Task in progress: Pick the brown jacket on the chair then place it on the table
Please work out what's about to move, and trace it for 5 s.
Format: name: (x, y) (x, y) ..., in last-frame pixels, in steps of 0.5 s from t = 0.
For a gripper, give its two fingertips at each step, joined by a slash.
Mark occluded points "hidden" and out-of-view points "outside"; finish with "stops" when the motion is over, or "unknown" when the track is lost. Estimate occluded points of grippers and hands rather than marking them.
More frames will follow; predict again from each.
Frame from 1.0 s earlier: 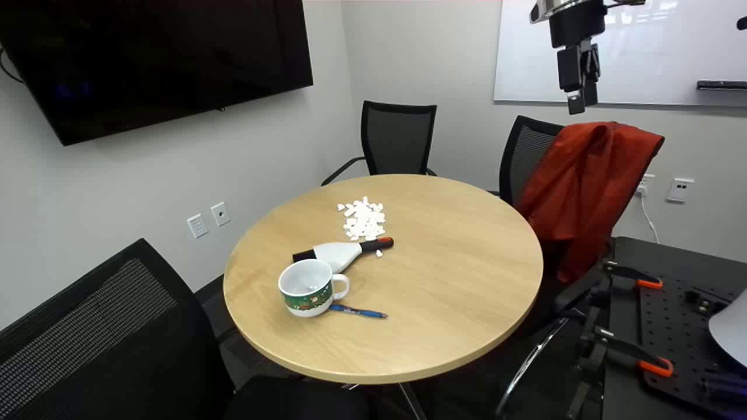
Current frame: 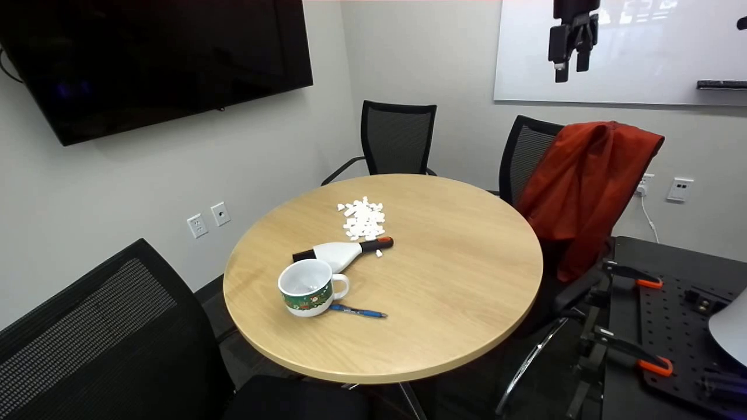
gripper: (579, 72)/(561, 82) (583, 80)/(565, 92) (581, 82)/(563, 94) (608, 90)/(593, 104) (614, 98)/(601, 115) (613, 100)/(600, 117) (617, 110)/(603, 129) (604, 121)/(591, 140) (607, 121)/(597, 134) (603, 125)/(601, 128) (605, 118)/(604, 120)

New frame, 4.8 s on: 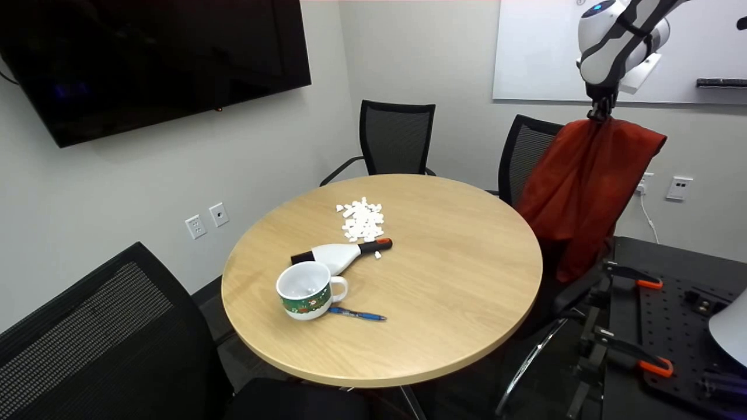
rust-brown jacket: (586, 188) (598, 171) (600, 153) (598, 151) (579, 147) (554, 150) (519, 166) (503, 190) (496, 213) (494, 224) (493, 230)
gripper: (605, 124)/(603, 126) (611, 99)/(610, 101) (608, 56)/(609, 57) (607, 50)/(608, 52) (573, 42)/(574, 42) outside outside (505, 46)/(507, 46) (494, 96)/(496, 97) (491, 139)/(493, 140) (489, 163)/(495, 168)

